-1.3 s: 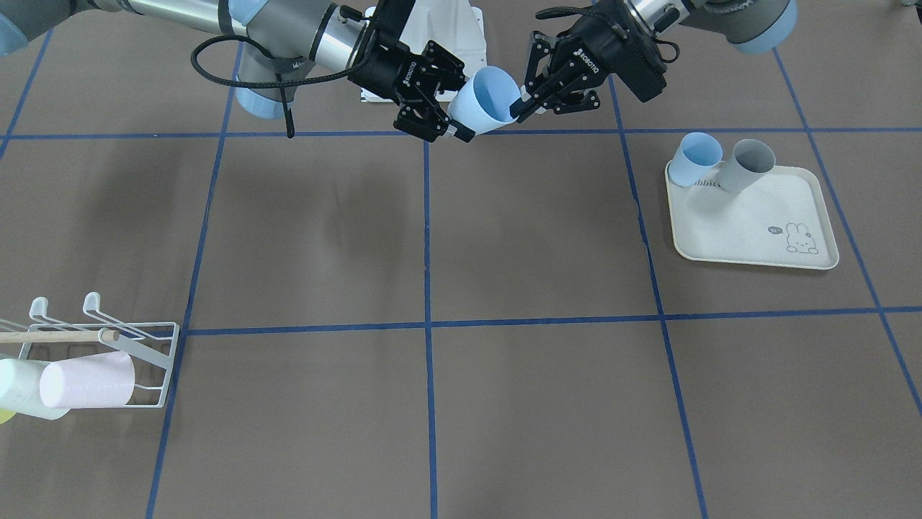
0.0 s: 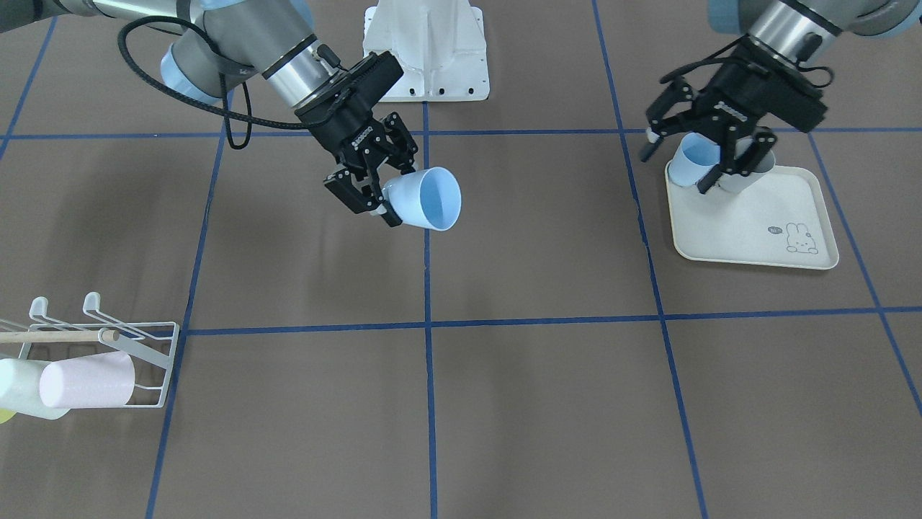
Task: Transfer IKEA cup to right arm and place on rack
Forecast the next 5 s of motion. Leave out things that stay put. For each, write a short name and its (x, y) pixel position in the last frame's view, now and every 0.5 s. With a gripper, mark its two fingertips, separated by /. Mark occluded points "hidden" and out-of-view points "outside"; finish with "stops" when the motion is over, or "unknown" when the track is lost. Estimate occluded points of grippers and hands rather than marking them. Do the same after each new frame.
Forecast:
light blue cup: (422, 199) hidden hidden hidden hidden hidden (24, 288) (30, 292) (36, 298) (43, 307) (51, 317)
robot's left gripper: (697, 189)/(644, 159) (854, 194)/(788, 168) (867, 185)/(803, 156) (866, 184)/(802, 155) (865, 183)/(801, 154) (864, 181)/(799, 152) (854, 178)/(792, 148) stops
robot's right gripper: (420, 191)/(398, 221) (275, 247)/(244, 276) (63, 262)/(31, 293) outside outside outside outside outside outside/(2, 301) outside/(4, 304) (1, 272)/(15, 306)

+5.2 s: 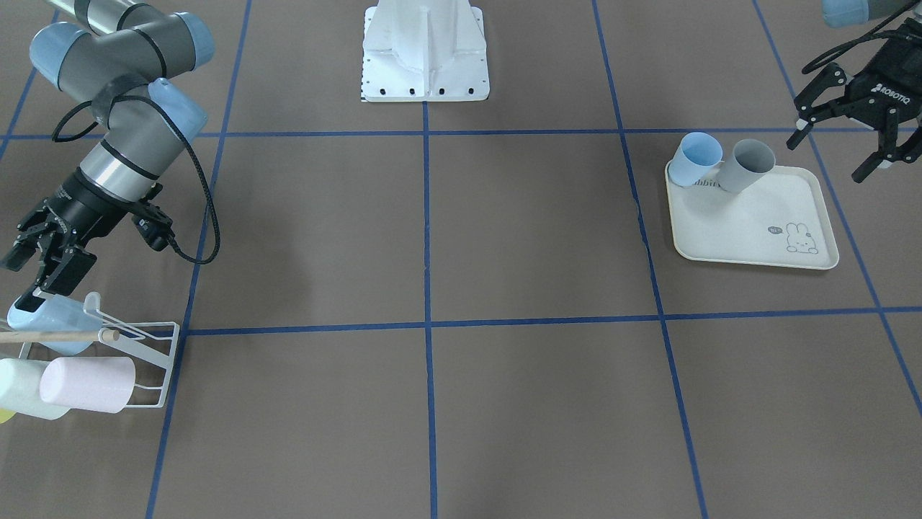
grey cup: (745, 164) (745, 164) (745, 164) (745, 164) (745, 164) (745, 164) (745, 164) (745, 164) (761, 168) (780, 173) (800, 177)
robot's left gripper: (852, 179)/(791, 149) (854, 178)/(793, 149) (850, 175)/(791, 148) (825, 178)/(771, 157) (799, 184)/(752, 164) (784, 170)/(740, 149) (788, 168)/(745, 147) (788, 174)/(746, 155) (776, 180)/(749, 168) (776, 178)/(774, 177) (825, 184)/(824, 184)
robot's right gripper: (9, 270)/(24, 308) (73, 262)/(71, 293) (185, 228)/(137, 250) (279, 195)/(221, 219) (307, 172)/(250, 201) (311, 170)/(254, 199) (311, 171)/(254, 199) (312, 172)/(254, 200) (313, 171)/(257, 200) (316, 170)/(261, 199) (337, 162)/(285, 192)

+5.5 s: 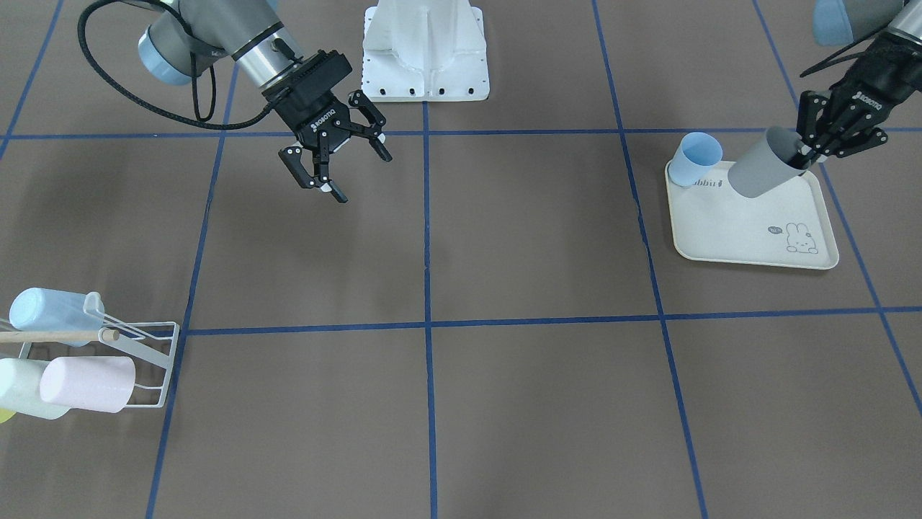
grey cup: (766, 163) (665, 126) (545, 107) (468, 93) (456, 88) (453, 92) (450, 96) (450, 99) (450, 103) (448, 111) (446, 120)
robot's left gripper: (794, 173)/(793, 172) (686, 140)/(685, 139) (551, 122)/(549, 121) (489, 110)/(488, 109) (480, 105)/(478, 104) (473, 107)/(472, 106) (472, 110)/(471, 109) (474, 111)/(473, 110) (474, 111)/(472, 110) (485, 118)/(466, 99) (556, 149)/(517, 114)
robot's right gripper: (385, 162)/(344, 199) (409, 138)/(380, 179) (437, 109)/(413, 153) (451, 98)/(429, 143) (452, 95)/(430, 140) (452, 94)/(430, 140) (453, 94)/(430, 139) (453, 94)/(431, 138) (453, 99)/(435, 136) (452, 103)/(436, 136) (447, 110)/(430, 142)

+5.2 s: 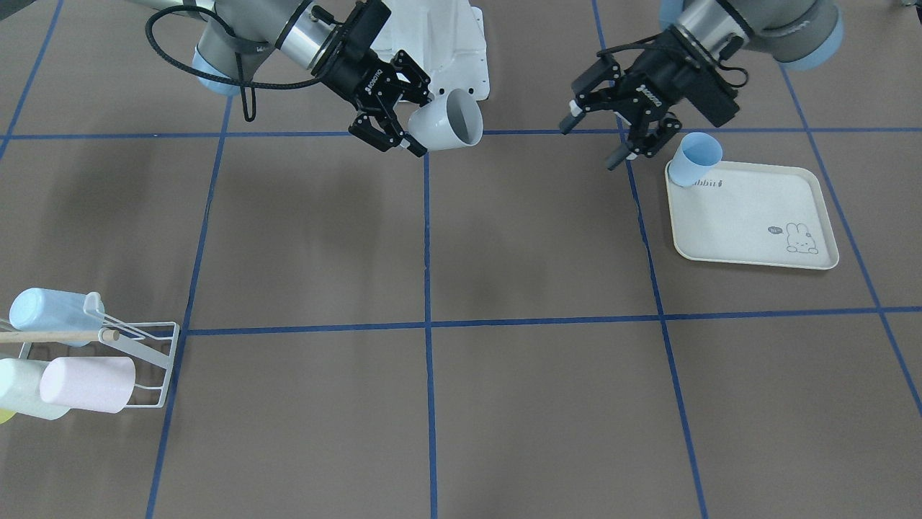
grey cup: (445, 123) (318, 165) (191, 207) (75, 245) (45, 261) (54, 274) (64, 288) (83, 295) (102, 302) (109, 306) (111, 308)
robot's left gripper: (601, 163)/(560, 130) (790, 174)/(737, 143) (907, 162)/(844, 134) stops
robot's right gripper: (442, 118)/(425, 150) (385, 164)/(358, 192) (231, 212)/(194, 236) (53, 227)/(14, 252) (10, 239)/outside (25, 254)/(11, 283) (31, 265)/(21, 296) (43, 270)/(36, 300) (55, 274)/(52, 303) (63, 265)/(60, 305) (113, 257)/(97, 292)

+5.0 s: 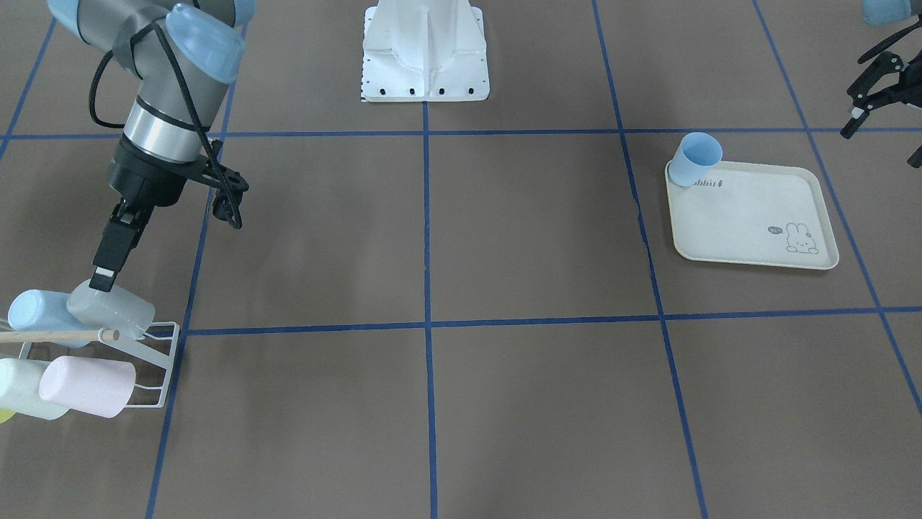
light blue cup: (694, 159) (694, 159) (694, 159) (694, 159) (694, 159) (693, 159) (694, 158) (699, 153) (689, 148) (625, 129) (550, 95)
white tray with rabbit print: (752, 215) (752, 215) (752, 215) (752, 215) (752, 215) (752, 215) (749, 214) (738, 210) (729, 208) stops
robot's left gripper: (908, 165)/(846, 138) (836, 187)/(780, 166) (760, 189)/(712, 171) (748, 172)/(703, 156) (743, 170)/(699, 155) (727, 171)/(701, 163) (717, 169)/(702, 164) (719, 165)/(717, 165) (725, 156)/(723, 155) (648, 143)/(647, 142) (560, 105)/(559, 104)
robot's right gripper: (118, 254)/(100, 288) (209, 198)/(166, 227) (299, 157)/(240, 190) (325, 146)/(272, 183) (326, 147)/(273, 185) (327, 148)/(273, 185) (327, 149)/(274, 186) (333, 158)/(281, 196) (358, 173)/(313, 214) (399, 158)/(365, 203) (425, 140)/(397, 187)

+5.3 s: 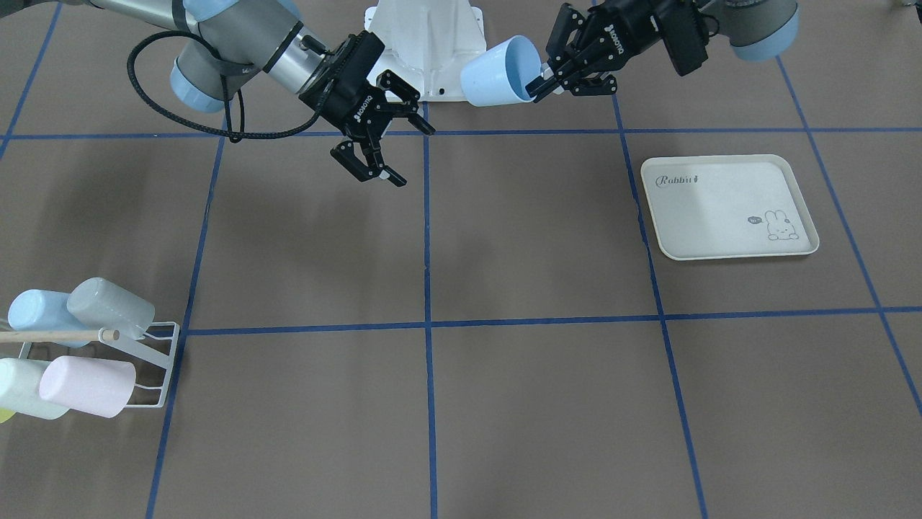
light blue cup: (501, 74) (472, 86) (458, 98) (458, 109) (454, 114) (450, 120) (416, 139) (355, 170) (294, 201) hidden hidden
robot's left gripper: (531, 96)/(530, 95) (496, 108)/(495, 107) (486, 118)/(486, 117) (485, 129)/(484, 128) (477, 137)/(476, 136) (475, 137)/(474, 136) (484, 142)/(467, 124) (526, 166)/(485, 133) (643, 187)/(588, 167) (772, 194)/(707, 178) (869, 193)/(798, 173)
robot's right gripper: (430, 134)/(404, 181) (442, 119)/(419, 166) (449, 111)/(428, 159) (452, 107)/(432, 154) (452, 106)/(433, 153) (453, 110)/(436, 151) (450, 119)/(434, 154) (430, 152)/(411, 185) (338, 213)/(312, 242) (150, 184)/(116, 211) outside

